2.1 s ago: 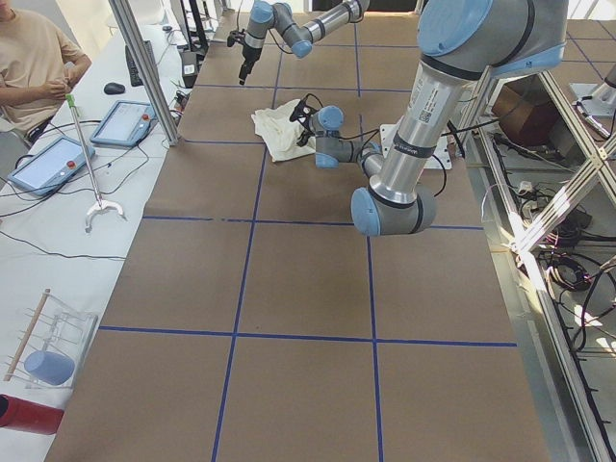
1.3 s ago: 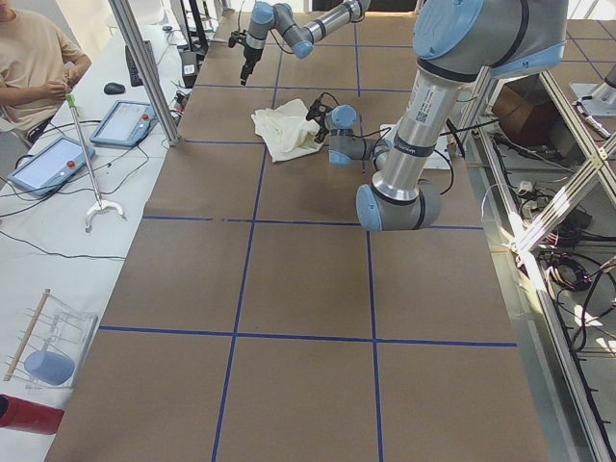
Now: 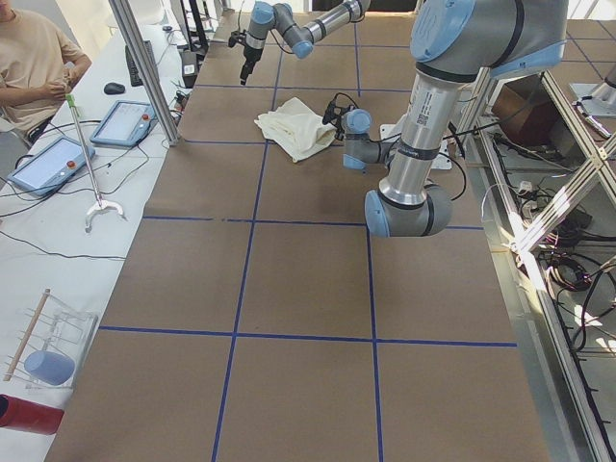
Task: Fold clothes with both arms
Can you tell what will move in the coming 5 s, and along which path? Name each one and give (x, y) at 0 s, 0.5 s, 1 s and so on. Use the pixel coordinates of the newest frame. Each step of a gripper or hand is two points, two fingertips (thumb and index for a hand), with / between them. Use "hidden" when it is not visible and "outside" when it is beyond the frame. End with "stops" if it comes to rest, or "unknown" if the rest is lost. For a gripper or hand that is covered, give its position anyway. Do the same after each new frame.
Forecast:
cream cloth garment: (295, 128) (295, 128) (291, 133) (286, 138) (286, 140) (285, 142) (285, 143) (285, 144) (285, 146) (285, 148) (285, 151)
robot's left gripper: (338, 130)/(344, 116) (337, 128)/(340, 121) (328, 133)/(328, 133) (307, 150)/(308, 150) (298, 166)/(302, 161) (280, 164)/(289, 146) (277, 158)/(282, 145) (288, 161)/(291, 149) (290, 159)/(290, 158) (285, 167)/(285, 166) (266, 171)/(271, 154)

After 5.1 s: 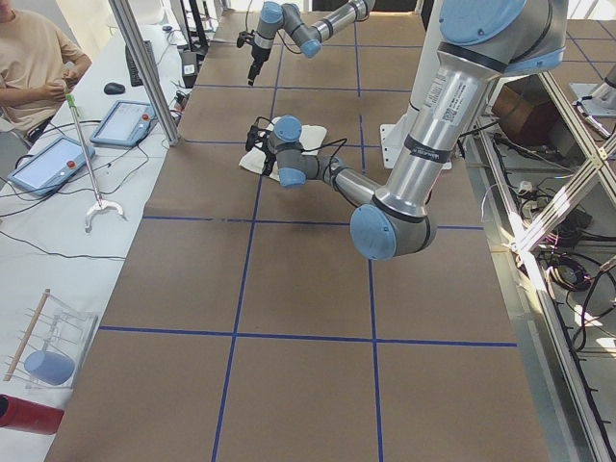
robot's left gripper: (265, 170)/(271, 151) (281, 157)/(283, 135) (292, 161)/(293, 140) (293, 176)/(294, 155) (286, 178)/(288, 157) (268, 178)/(274, 157) (260, 181)/(271, 162) (248, 203)/(267, 186) (251, 260)/(267, 236) (288, 316)/(300, 284) (313, 334)/(320, 300)
robot's right gripper: (251, 85)/(257, 74) (251, 85)/(257, 75) (251, 85)/(257, 75) (251, 85)/(257, 75) (251, 85)/(257, 75) (261, 79)/(265, 69) (274, 51)/(275, 41) (291, 9)/outside outside (322, 3)/outside (321, 2)/outside

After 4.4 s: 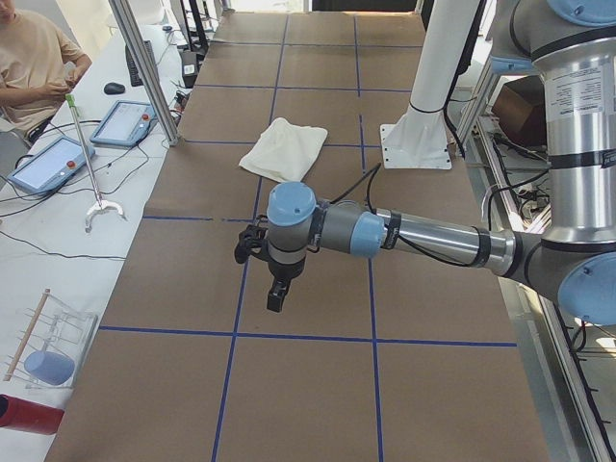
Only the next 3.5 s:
hand on the left: (66, 84)/(70, 90) (67, 85)/(71, 91) (68, 87)/(71, 92) (66, 84)/(67, 87) (60, 77)/(58, 77) (57, 73)/(53, 71) (65, 79)/(64, 82) (73, 86)/(75, 93)
robot's left gripper: (275, 306)/(288, 276) (312, 333)/(319, 299) (310, 333)/(317, 298) (307, 330)/(315, 296) (310, 332)/(317, 298) (313, 335)/(319, 300) (316, 337)/(322, 302) (319, 339)/(324, 304)

